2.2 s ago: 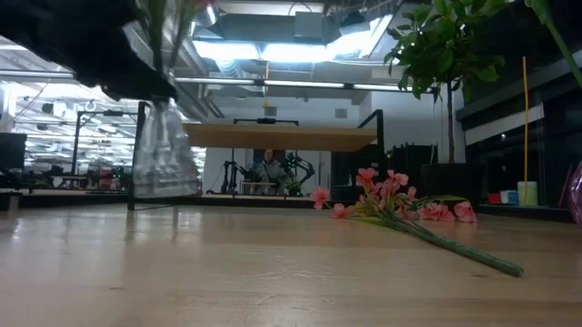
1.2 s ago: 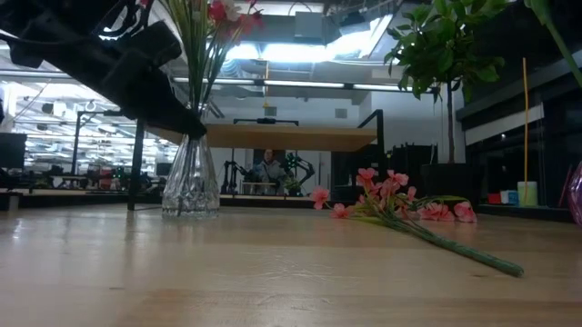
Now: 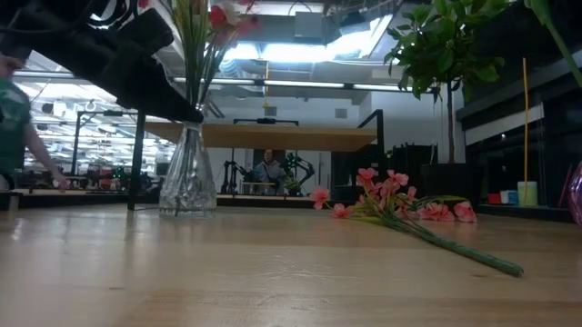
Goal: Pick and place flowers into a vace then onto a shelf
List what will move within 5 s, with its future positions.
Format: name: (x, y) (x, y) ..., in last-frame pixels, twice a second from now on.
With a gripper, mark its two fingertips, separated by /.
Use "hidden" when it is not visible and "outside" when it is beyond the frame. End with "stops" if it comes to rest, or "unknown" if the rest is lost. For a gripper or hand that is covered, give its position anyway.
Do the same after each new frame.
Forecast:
robot's left gripper: (202, 122)/(202, 121) (203, 128)/(202, 128) (195, 122)/(193, 122) (180, 106)/(174, 103) (169, 61)/(160, 55) (129, 13)/outside (96, 27)/(58, 6) (101, 53)/(78, 40) (122, 65)/(106, 56) (131, 69)/(118, 61) (127, 71)/(112, 61)
robot's right gripper: (480, 31)/(478, 47) (480, 31)/(478, 47) (480, 30)/(478, 47) (480, 31)/(478, 47) (480, 31)/(478, 47) (480, 32)/(478, 48) (481, 25)/(477, 42) (462, 4)/(461, 24) (438, 29)/(442, 41) (438, 29)/(442, 44) (443, 28)/(442, 43)

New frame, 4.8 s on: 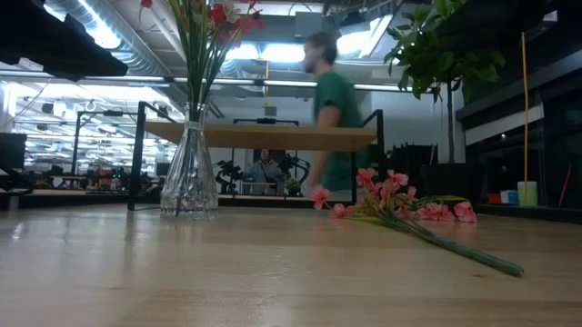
pink flower bunch with thick green stem: (407, 214) (407, 214) (407, 214) (407, 214) (407, 214) (407, 214) (407, 214) (407, 214) (405, 214) (395, 212) (383, 199)
robot's left gripper: (127, 71)/(112, 61) (128, 70)/(113, 61) (126, 71)/(109, 64) (136, 74)/(124, 67) (137, 73)/(125, 68) (159, 83)/(154, 80) (159, 89)/(150, 86) (156, 91)/(146, 87) (154, 92)/(143, 87) (155, 91)/(144, 87) (162, 77)/(155, 70)
robot's right gripper: (441, 28)/(442, 44) (444, 28)/(442, 43) (444, 30)/(442, 44) (450, 33)/(442, 47) (422, 48)/(424, 65) (413, 64)/(430, 77) (400, 142)/(426, 143) (398, 187)/(428, 187) (388, 227)/(419, 229) (387, 228)/(401, 226) (423, 217)/(423, 217)

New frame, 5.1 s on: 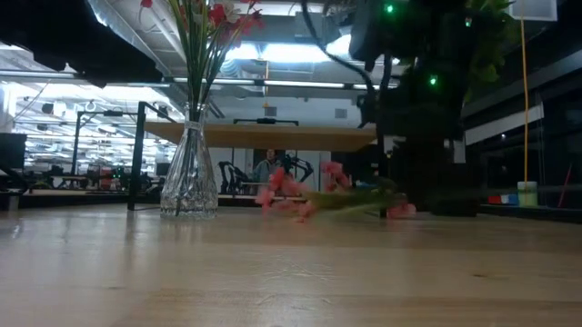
pink flower bunch with thick green stem: (380, 195) (387, 139) (387, 60) (363, 13) (318, 0) (267, 0) (241, 0) (231, 0) (222, 0) (217, 0) (216, 5)
robot's left gripper: (162, 78)/(155, 69) (159, 73)/(149, 62) (166, 61)/(158, 48) stops
robot's right gripper: (415, 203)/(416, 203) (411, 143)/(411, 143) (387, 66)/(387, 66) outside outside outside outside outside outside outside outside

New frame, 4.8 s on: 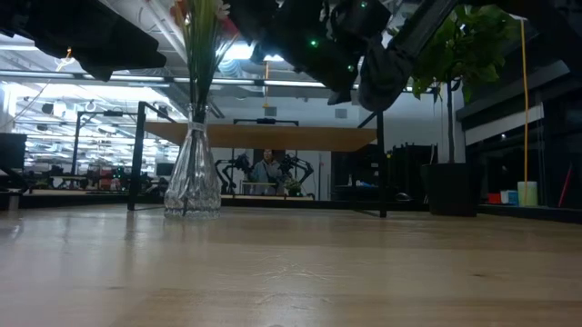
pink flower bunch with thick green stem: (216, 0) (215, 13) (212, 23) (210, 38) (208, 53) (208, 52) (207, 51) (206, 51) (206, 54) stops
robot's right gripper: outside (213, 6)/(213, 6) (208, 18)/(208, 18) (204, 40)/(204, 40) (198, 66)/(198, 66) (197, 62)/(197, 63) (196, 60)/(196, 67) (195, 64)/(198, 70) (190, 74)/(196, 79) (191, 74)/(200, 78) (193, 66)/(204, 68)

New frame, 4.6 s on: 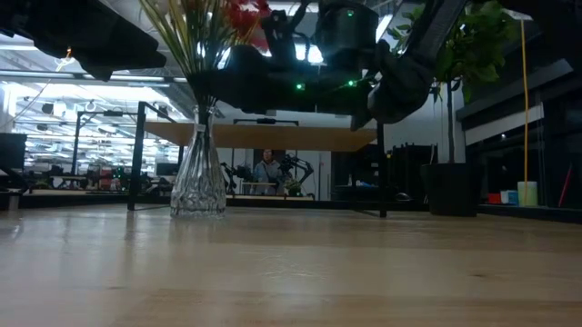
robot's left gripper: (166, 62)/(158, 50) (165, 62)/(157, 49) (165, 61)/(157, 49) (165, 61)/(156, 49) (163, 60)/(152, 48) (157, 59)/(142, 46) (133, 86)/(130, 85) (143, 98)/(143, 98) (158, 105)/(156, 99) (166, 112)/(166, 103) (178, 126)/(180, 119)
robot's right gripper: (191, 76)/(201, 79) (193, 66)/(204, 68) (199, 70)/(212, 69) (201, 63)/(216, 62) (220, 35)/(228, 37) (303, 38)/(303, 38) (352, 48)/(352, 49) (352, 49)/(352, 49) (352, 49)/(352, 50) (352, 56)/(352, 56) (351, 56)/(351, 57)

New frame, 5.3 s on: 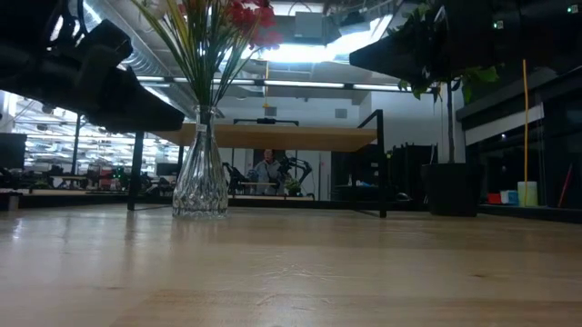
clear glass vase: (201, 168) (201, 168) (201, 168) (203, 166) (208, 153) (211, 110) (204, 72) (211, 65) (217, 74) (214, 87) (210, 94)
red and white flower bunch with grassy leaves: (206, 53) (206, 53) (207, 52) (209, 50) (214, 37) (220, 9) hidden (222, 0) (224, 5) (223, 14) (217, 23)
pink flower bunch with thick green stem: (207, 56) (207, 56) (208, 56) (211, 54) (216, 40) (223, 13) hidden (225, 0) (226, 7) (226, 17) (221, 25)
robot's left gripper: (181, 127)/(184, 120) (197, 122)/(200, 113) (215, 134)/(222, 129) (221, 127)/(224, 124) (226, 114)/(228, 110) (231, 75)/(233, 70) (220, 27)/(221, 20) (224, 40)/(227, 35) (234, 50)/(238, 47) (224, 65)/(229, 63) (220, 74)/(225, 72)
robot's right gripper: (350, 55)/(350, 56) (347, 62)/(348, 62) (347, 62)/(348, 62) (347, 62)/(348, 63) (347, 62)/(348, 62) (347, 61)/(347, 61) (347, 60)/(347, 61) (344, 58)/(344, 59) (335, 64)/(335, 65) stops

